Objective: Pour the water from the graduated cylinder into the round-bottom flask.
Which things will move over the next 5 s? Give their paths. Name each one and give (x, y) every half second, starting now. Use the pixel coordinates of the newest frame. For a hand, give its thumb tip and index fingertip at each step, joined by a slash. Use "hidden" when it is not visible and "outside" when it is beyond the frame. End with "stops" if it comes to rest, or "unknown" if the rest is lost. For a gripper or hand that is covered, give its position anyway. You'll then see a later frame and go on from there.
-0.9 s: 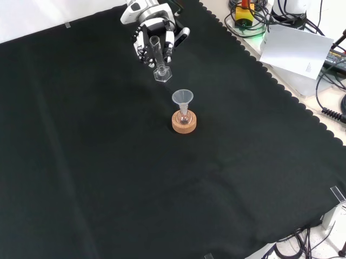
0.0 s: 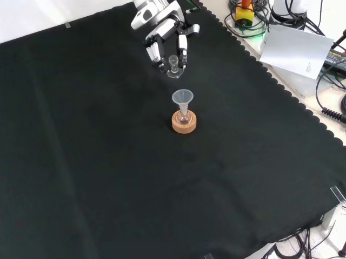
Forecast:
clear graduated cylinder: (174, 66) (177, 67) (180, 66) (180, 65) (178, 65) (180, 67) (181, 67) (182, 67) (183, 67) stops
five-fingered robot hand: (182, 67)/(167, 70) (185, 69)/(172, 72) (189, 69)/(176, 72) (188, 69)/(175, 73) (187, 68)/(174, 73) (189, 70)/(175, 74) (190, 69)/(177, 74) (191, 68)/(178, 73) (192, 67)/(178, 72) (193, 66)/(179, 72) (194, 67)/(181, 74)

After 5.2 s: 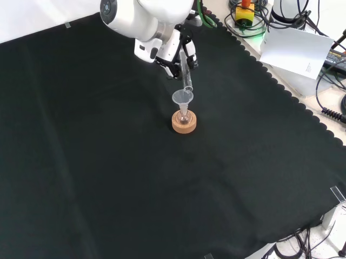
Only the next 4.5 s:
clear graduated cylinder: (185, 70) (185, 69) (184, 67) (183, 67) (182, 66) (182, 65) (182, 64) (183, 62) (184, 61) (182, 58)
five-fingered robot hand: (194, 68)/(181, 75) (194, 66)/(181, 73) (193, 66)/(180, 72) (192, 65)/(179, 72) (191, 65)/(179, 72) (191, 63)/(178, 70) (192, 61)/(178, 68) (192, 59)/(179, 66) stops

